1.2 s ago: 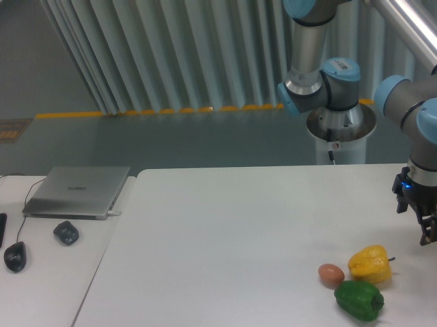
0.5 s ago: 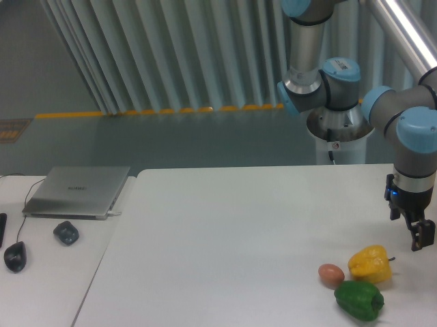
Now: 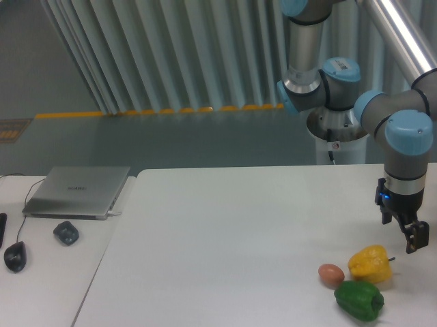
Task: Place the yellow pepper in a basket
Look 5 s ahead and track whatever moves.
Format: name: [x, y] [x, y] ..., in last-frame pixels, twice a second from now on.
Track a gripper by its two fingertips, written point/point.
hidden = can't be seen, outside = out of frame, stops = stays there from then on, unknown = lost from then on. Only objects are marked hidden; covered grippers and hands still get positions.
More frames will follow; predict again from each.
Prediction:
yellow bell pepper: [370, 264] [370, 264] [370, 264] [370, 264] [370, 264] [370, 264] [381, 255] [411, 236] [432, 228] hidden hidden
gripper: [411, 252]/[386, 226] [402, 256]/[374, 232] [393, 268]/[366, 244] [390, 270]/[364, 246] [388, 274]/[362, 249] [384, 277]/[359, 251] [382, 267]/[369, 255] [426, 239]/[413, 226] outside outside outside

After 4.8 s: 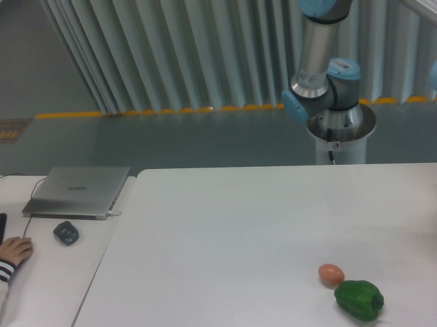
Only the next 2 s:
gripper: outside outside outside outside outside/[432, 205]

